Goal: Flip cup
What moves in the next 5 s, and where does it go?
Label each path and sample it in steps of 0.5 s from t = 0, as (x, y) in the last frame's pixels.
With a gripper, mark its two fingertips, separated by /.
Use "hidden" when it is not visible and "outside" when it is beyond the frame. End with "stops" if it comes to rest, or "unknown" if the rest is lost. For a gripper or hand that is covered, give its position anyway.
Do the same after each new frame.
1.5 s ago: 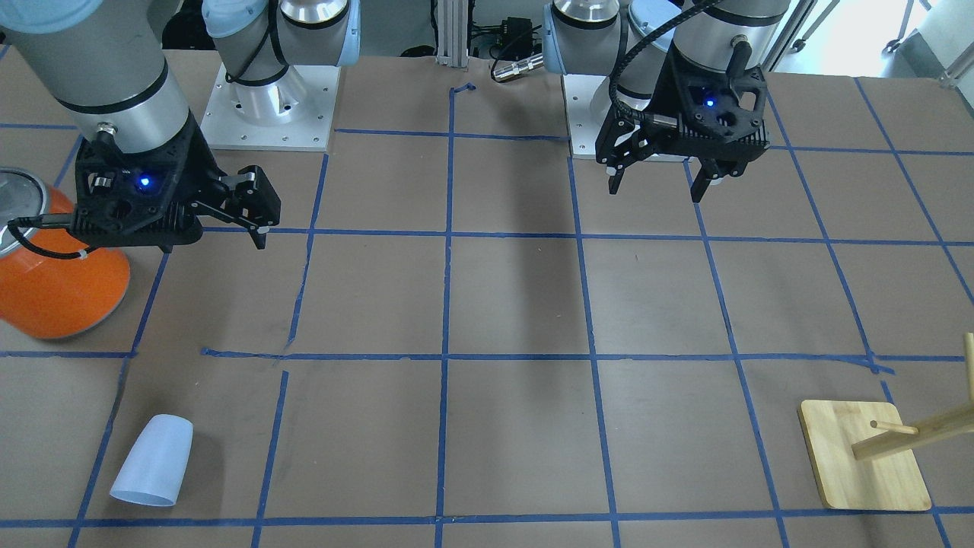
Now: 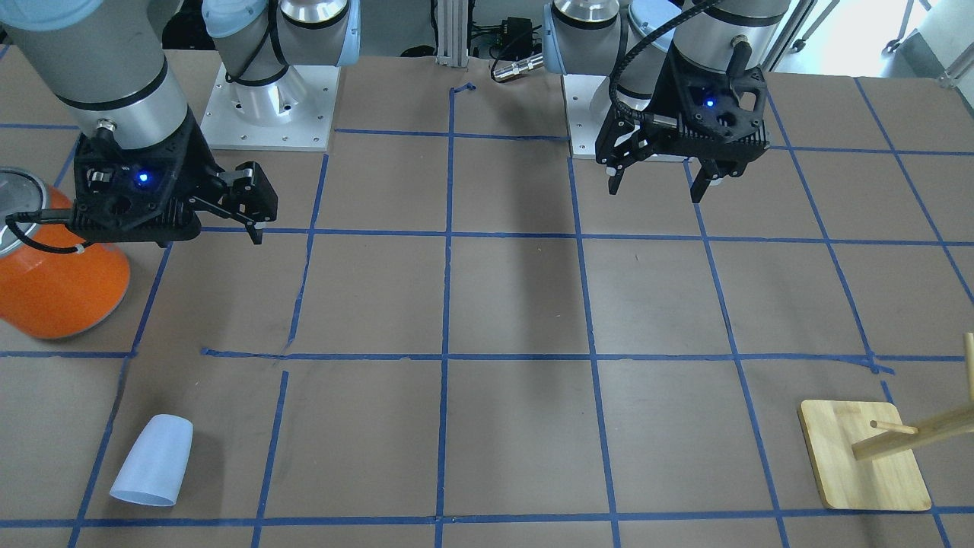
light blue cup: (154, 460) (154, 460) (154, 460) (154, 460) (154, 460) (154, 460) (153, 461) (153, 463) (156, 463) (218, 444) (285, 424)
robot's right gripper: (257, 239)/(172, 242) (257, 239)/(171, 242) (255, 240)/(170, 242) (220, 258)/(133, 257) (178, 288)/(96, 283) (174, 367)/(100, 360) (189, 427)/(121, 426) (195, 453)/(131, 453) (185, 472)/(126, 472) (187, 467)/(128, 471) (328, 392)/(269, 418)

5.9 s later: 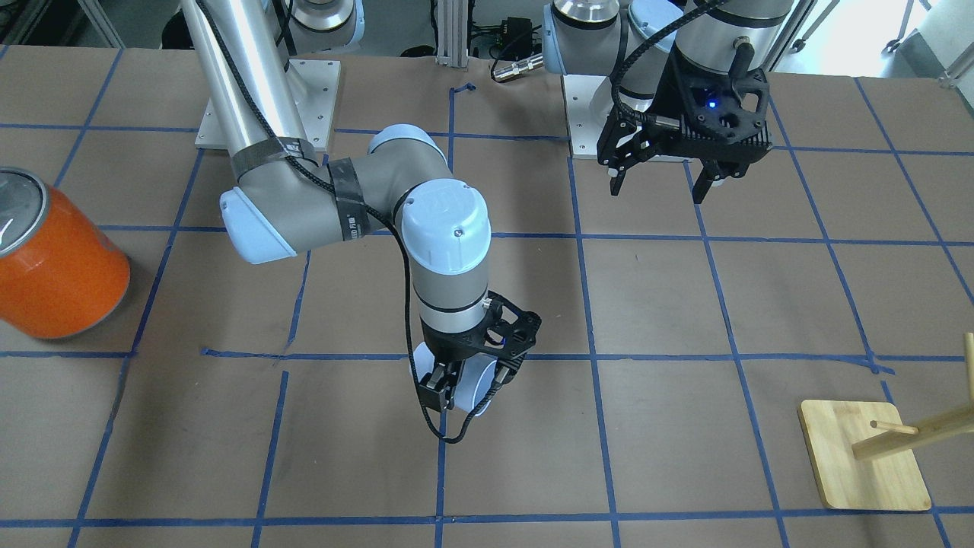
light blue cup: (463, 379) (485, 375) (507, 370) (524, 368) (528, 370) (530, 375) (531, 373) (530, 366) (531, 368) (533, 371) (547, 379)
robot's left gripper: (691, 199)/(616, 192) (691, 199)/(616, 192) (693, 200)/(618, 192) (705, 203)/(631, 197) (710, 212)/(636, 206) (721, 256)/(656, 242) (672, 318)/(623, 292) (600, 358)/(569, 331) (559, 362)/(538, 340) (530, 360)/(525, 354) (539, 371)/(538, 370)
robot's right gripper: (470, 360)/(447, 403) (493, 366)/(488, 411) (519, 350)/(524, 391) (527, 348)/(533, 388) (527, 346)/(533, 391) (512, 351)/(515, 402) (414, 344)/(394, 404) (342, 316)/(278, 360) (261, 308)/(176, 321) (240, 270)/(152, 278) (242, 248)/(156, 252)

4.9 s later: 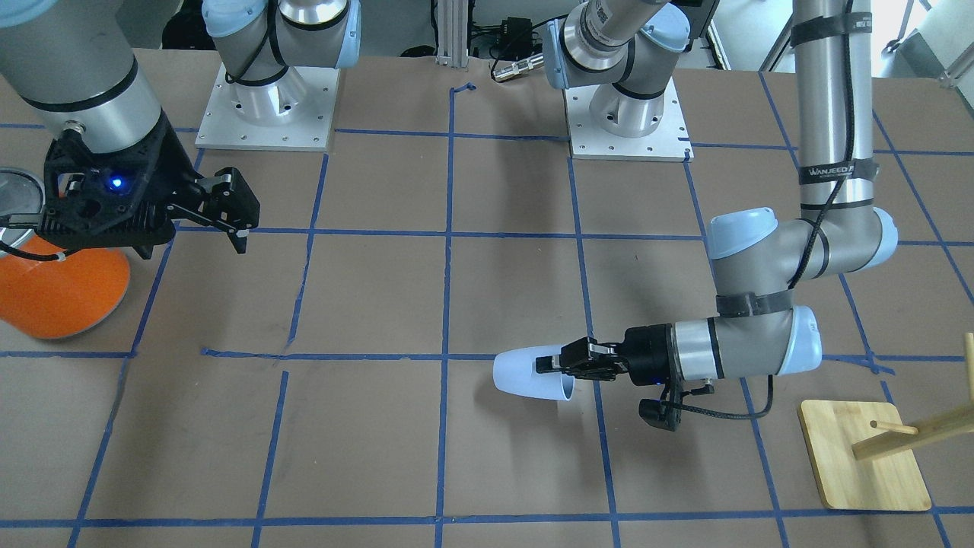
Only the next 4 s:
light blue cup: (534, 373) (618, 411) (695, 445) (702, 437) (703, 432) stops
robot's left gripper: (535, 366)/(534, 366) (596, 403)/(594, 403) (677, 435)/(674, 434) (685, 427)/(681, 426) (707, 437)/(670, 425) (715, 389)/(644, 365) (723, 280)/(646, 258) (712, 213)/(636, 208) (704, 203)/(625, 201)

